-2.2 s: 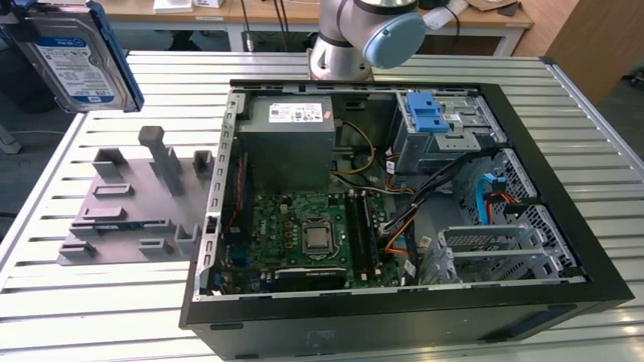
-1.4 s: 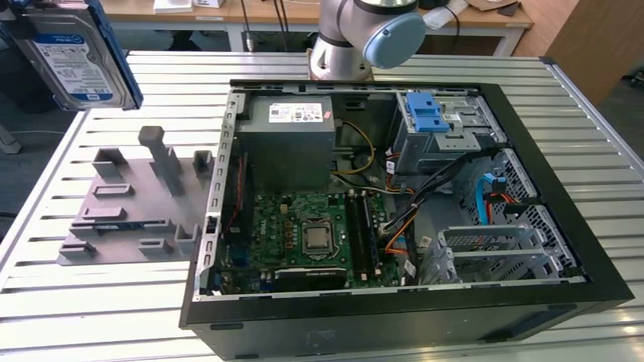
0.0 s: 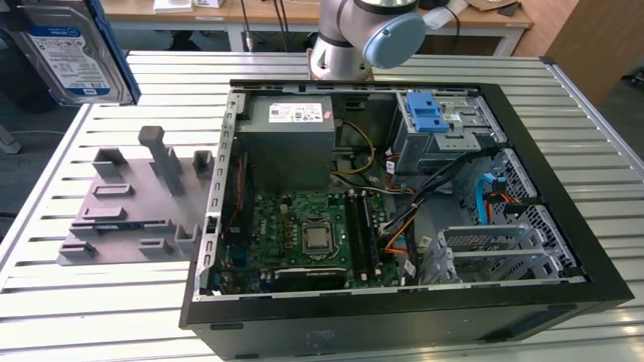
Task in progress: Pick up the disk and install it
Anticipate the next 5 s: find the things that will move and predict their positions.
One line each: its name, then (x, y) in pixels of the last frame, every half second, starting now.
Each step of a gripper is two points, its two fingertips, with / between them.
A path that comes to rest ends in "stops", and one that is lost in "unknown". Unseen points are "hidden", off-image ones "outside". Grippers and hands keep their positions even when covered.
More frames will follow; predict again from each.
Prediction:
hard disk in blue caddy: (72, 49) (71, 47) (70, 44) (68, 42) (67, 39) (66, 38) (64, 34) (61, 30) (59, 26) (57, 22) (55, 17)
gripper: (35, 20)/(24, 31) (34, 17)/(23, 29) (32, 15)/(21, 26) (30, 12)/(19, 23) (29, 9)/(17, 21) (27, 6)/(15, 18) (25, 3)/(13, 14) outside/(10, 10) outside/(7, 5) outside outside

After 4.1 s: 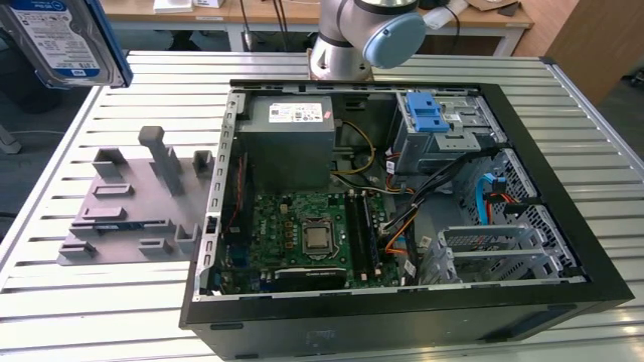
hard disk in blue caddy: (58, 25) (56, 21) (55, 16) (53, 12) (52, 8) (53, 9) (54, 10) (57, 11) (60, 14) (65, 17) (72, 19)
gripper: outside/(6, 4) outside outside outside outside outside outside outside outside outside outside

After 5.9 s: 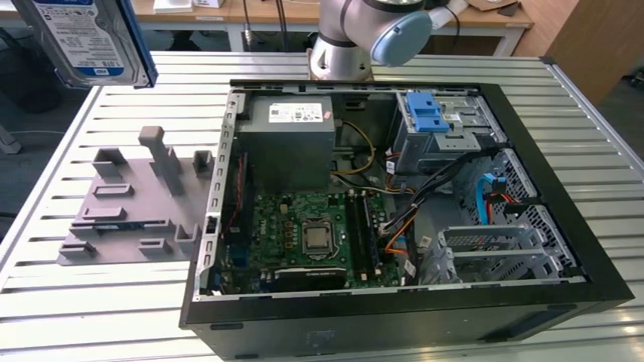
hard disk in blue caddy: (82, 21) (88, 23) (93, 24) (96, 25) (100, 26) (106, 29) (114, 33) (122, 36) (131, 39) (141, 41) (152, 44)
gripper: outside outside outside outside/(45, 1) outside/(47, 1) outside/(56, 5) outside/(64, 9) outside/(72, 13) (92, 3)/(81, 16) (103, 5)/(93, 19) (114, 8)/(104, 21)

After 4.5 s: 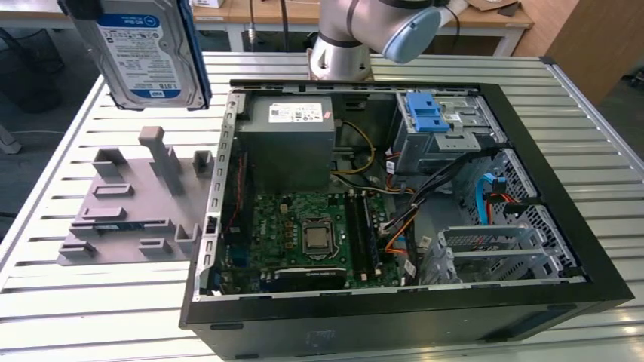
hard disk in blue caddy: (141, 41) (152, 44) (162, 46) (171, 47) (181, 49) (191, 51) (200, 52) (207, 55) (214, 59) (222, 62) (229, 65)
gripper: (103, 5)/(93, 19) (114, 8)/(104, 21) (126, 10)/(117, 23) (138, 11)/(130, 25) (148, 12)/(141, 26) (158, 13)/(151, 27) (167, 15)/(160, 29) (173, 18)/(166, 33) (178, 22)/(172, 37) (184, 25)/(177, 40) (191, 28)/(185, 44)

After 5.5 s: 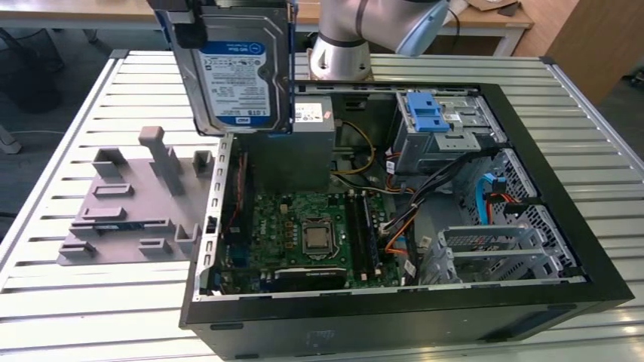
hard disk in blue caddy: (236, 68) (251, 69) (266, 71) (284, 72) (302, 73) (323, 74) (341, 75) (352, 75) (363, 75) stops
gripper: (202, 31)/(196, 46) (216, 32)/(212, 48) (232, 33)/(229, 49) (250, 35)/(248, 51) (268, 36)/(267, 52) (288, 37)/(288, 53) (311, 38)/(312, 54) (328, 38)/(330, 54) (332, 38)/(334, 54) stops

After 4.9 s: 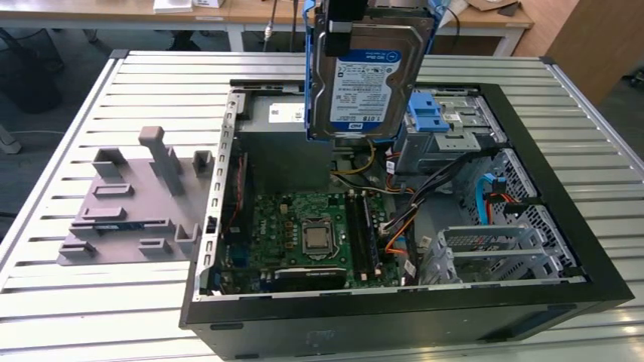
hard disk in blue caddy: (366, 75) (367, 75) (367, 75) (367, 76) (368, 77) (369, 79) (371, 88) (383, 93) (396, 98) (402, 108) (408, 118)
gripper: (333, 38)/(335, 54) (333, 38)/(335, 54) (334, 38)/(336, 54) (334, 38)/(336, 54) (334, 38)/(336, 54) (335, 42)/(337, 58) (336, 50)/(339, 67) (349, 53)/(352, 70) (361, 57)/(365, 75) (364, 69)/(368, 87) (372, 78)/(377, 97)

